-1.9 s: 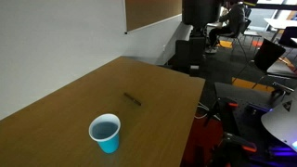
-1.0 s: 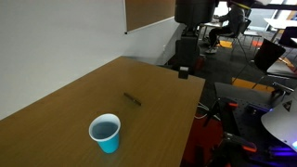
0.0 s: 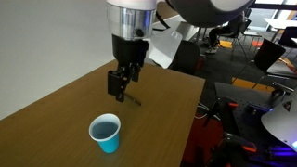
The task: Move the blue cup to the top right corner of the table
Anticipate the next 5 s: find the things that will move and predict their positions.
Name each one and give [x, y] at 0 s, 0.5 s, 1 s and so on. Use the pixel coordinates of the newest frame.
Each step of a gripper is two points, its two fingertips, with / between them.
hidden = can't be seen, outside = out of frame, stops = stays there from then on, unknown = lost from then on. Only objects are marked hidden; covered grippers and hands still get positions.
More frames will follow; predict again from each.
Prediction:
blue plastic cup: [105, 133] [105, 133] [105, 133] [105, 133] [105, 133] [105, 132] [105, 132] [103, 128] [108, 97] [117, 54] [119, 43]
gripper: [133, 81]/[120, 99] [126, 93]/[113, 111] [122, 101]/[110, 119] [119, 105]/[107, 123] [118, 106]/[106, 124] [118, 108]/[107, 124] [114, 115]/[111, 121] [111, 117]/[110, 118] [115, 90]/[114, 91] [125, 46]/[124, 46] [128, 36]/[127, 36]

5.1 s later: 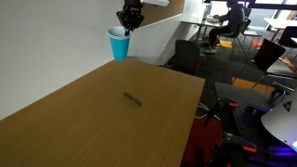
blue plastic cup: [119, 42] [114, 38] [114, 34] [119, 33] [124, 37] [126, 43] [128, 50] [130, 55] [132, 59] [134, 62] [134, 63]
gripper: [128, 36]/[127, 36] [123, 35]/[123, 35] [122, 29]/[121, 29] [128, 30]/[128, 30] [135, 34]/[134, 34] [137, 38]/[136, 38] [136, 47]/[135, 47] [137, 53]/[136, 53] [139, 57]/[139, 57] [140, 58]/[137, 58] [143, 59]/[134, 56]

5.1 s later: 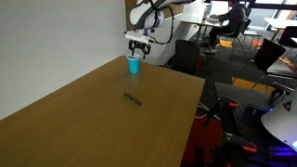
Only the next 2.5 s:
gripper: [144, 58]/[134, 55] [144, 54]/[132, 50] [140, 39]/[127, 33] [141, 35]/[124, 28] [150, 38]/[131, 32] [151, 39]/[133, 33]

